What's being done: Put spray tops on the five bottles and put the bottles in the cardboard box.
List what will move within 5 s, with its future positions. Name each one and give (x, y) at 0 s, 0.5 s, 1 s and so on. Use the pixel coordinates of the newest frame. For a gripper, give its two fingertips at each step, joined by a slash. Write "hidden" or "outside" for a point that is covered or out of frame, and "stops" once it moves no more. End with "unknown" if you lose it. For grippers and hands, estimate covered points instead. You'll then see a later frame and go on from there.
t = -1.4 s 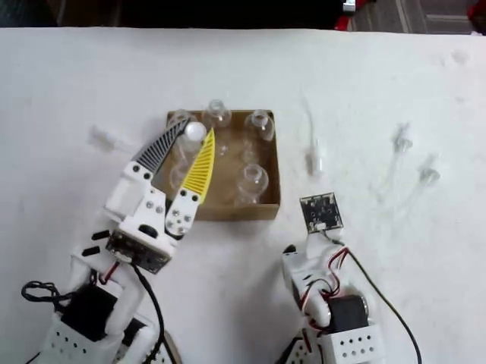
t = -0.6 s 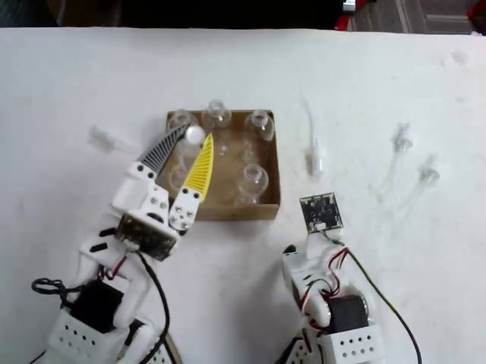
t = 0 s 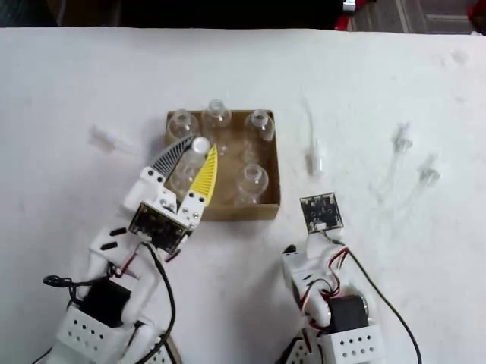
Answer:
white spray top with tube: (197, 151) (188, 152) (178, 154) (173, 155) (177, 162) stops
left gripper: (195, 135)/(215, 145) (183, 139)/(204, 145) (172, 143)/(194, 146) (165, 146)/(188, 147) (170, 148)/(196, 152) (154, 139)/(186, 143) (151, 138)/(185, 144) (165, 148)/(198, 157) (170, 152)/(202, 160) (169, 150)/(200, 158) (164, 148)/(195, 155)

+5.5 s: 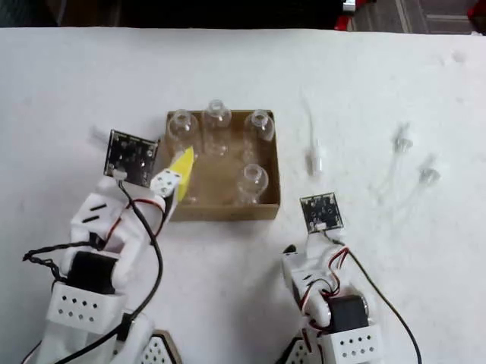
white spray top with tube: (110, 141) hidden hidden (110, 141) (110, 141) (110, 141) (110, 141) (110, 143) (104, 142) (97, 136) hidden
left gripper: (159, 140)/(191, 146) (86, 105)/(123, 105) (81, 121)/(113, 107) (83, 135)/(111, 113) (89, 144)/(113, 122) (93, 148)/(113, 126) (93, 149)/(113, 128) (94, 149)/(109, 132) (94, 145)/(104, 132) (83, 118)/(96, 105) (59, 64)/(79, 55)

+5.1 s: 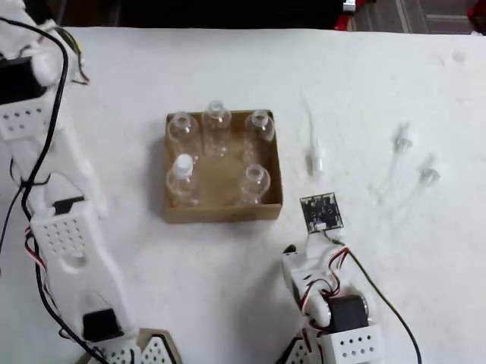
white spray top with tube: hidden hidden (84, 36) (77, 84) (92, 91) (117, 45) (133, 47) (146, 62) (153, 70) (153, 68) (152, 65)
left gripper: (55, 53)/(76, 45) (62, 0)/(85, 0) (68, 0)/(95, 0) (63, 50)/(90, 51) (81, 60)/(105, 61) (110, 14)/(132, 15) (128, 15)/(147, 15) (143, 31)/(158, 31) (151, 40)/(164, 40) stops

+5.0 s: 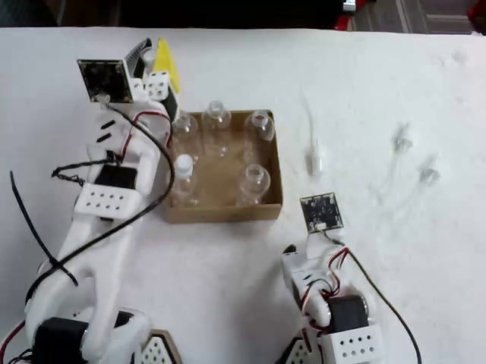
white spray top with tube: (152, 65) (158, 73) (169, 94) (174, 99) (177, 112) (178, 117) stops
left gripper: (149, 38)/(161, 38) (156, 48)/(169, 49) (167, 70)/(178, 71) (171, 73)/(185, 74) (166, 72)/(190, 73) (141, 67)/(171, 67) (139, 113)/(172, 116) (112, 137)/(143, 137) (115, 158)/(145, 155) (118, 162)/(148, 162) (119, 165)/(147, 165)

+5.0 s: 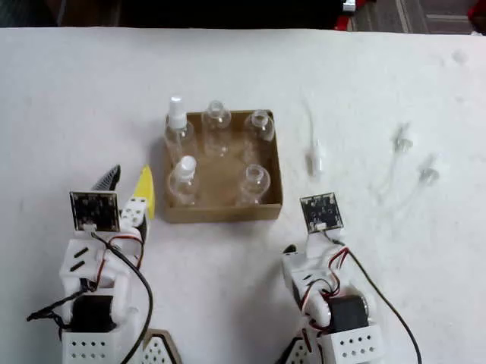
left gripper: (119, 165)/(147, 165) (119, 165)/(123, 166) (121, 165)/(135, 166) (123, 165)/(147, 166) (133, 167)/(165, 169) (140, 174)/(171, 176) stops
right gripper: (292, 246)/(310, 247) (294, 247)/(301, 246) (310, 239)/(338, 246) (326, 232)/(375, 245) (340, 224)/(405, 244) (348, 222)/(412, 245) (352, 222)/(416, 246) (360, 223)/(418, 248) (338, 202)/(383, 212) (325, 176)/(368, 172) (326, 168)/(364, 166)

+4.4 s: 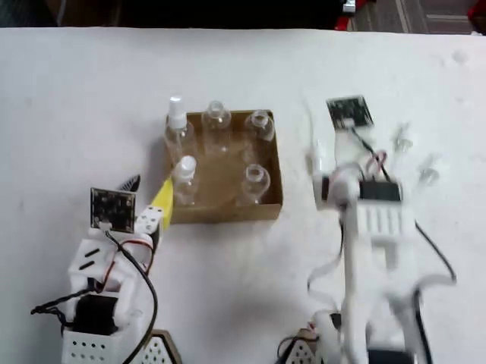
white spray top with tube: (316, 150) (320, 149) (323, 148) (327, 146) (358, 183) (356, 184) (355, 187) (357, 188) (348, 167) (339, 149) (338, 146)
white spray top with tube: (401, 147) (401, 147) (401, 147) (401, 147) hidden hidden (401, 147) hidden hidden (410, 124) (410, 124)
right gripper: (325, 178)/(368, 173) (326, 169)/(364, 167) (326, 161)/(361, 161) (327, 152)/(357, 155) (371, 174)/(381, 190) (366, 177)/(381, 187) (379, 180)/(399, 190) (375, 190)/(394, 189) (357, 168)/(384, 164) (344, 134)/(381, 140) (339, 124)/(379, 135)

